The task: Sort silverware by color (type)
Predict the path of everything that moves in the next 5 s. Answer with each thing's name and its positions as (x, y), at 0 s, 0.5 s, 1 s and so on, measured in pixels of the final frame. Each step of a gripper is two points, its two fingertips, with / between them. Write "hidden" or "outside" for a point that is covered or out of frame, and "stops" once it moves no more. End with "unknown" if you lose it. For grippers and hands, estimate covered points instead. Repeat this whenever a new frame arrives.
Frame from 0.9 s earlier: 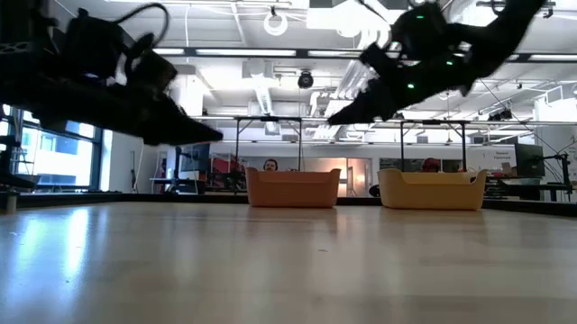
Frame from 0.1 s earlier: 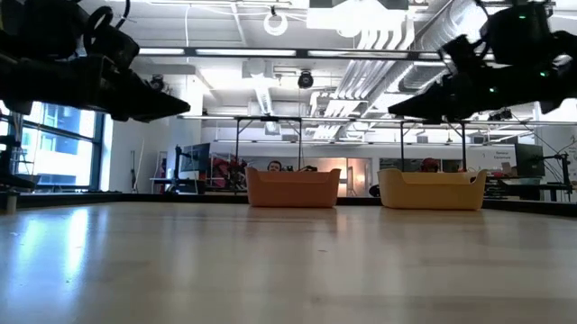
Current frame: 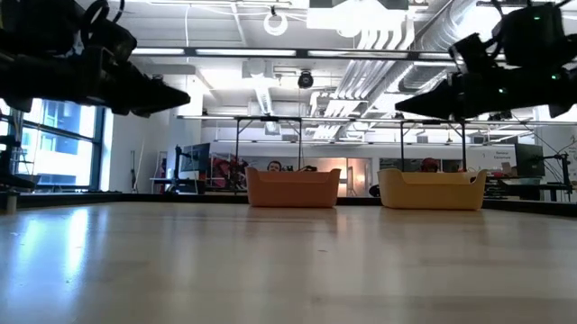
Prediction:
robot's left gripper: (191, 101)/(189, 99) (182, 78)/(180, 76) (167, 74)/(165, 71) (156, 68)/(154, 66) (155, 66)/(153, 63) (156, 75)/(154, 72) (151, 67)/(147, 64) (156, 78)/(154, 75) stops
robot's right gripper: (393, 106)/(393, 106) (409, 92)/(409, 92) (415, 91)/(415, 91) (426, 89)/(426, 89) (438, 93)/(438, 93) (437, 97)/(437, 97) (436, 102)/(436, 102) stops

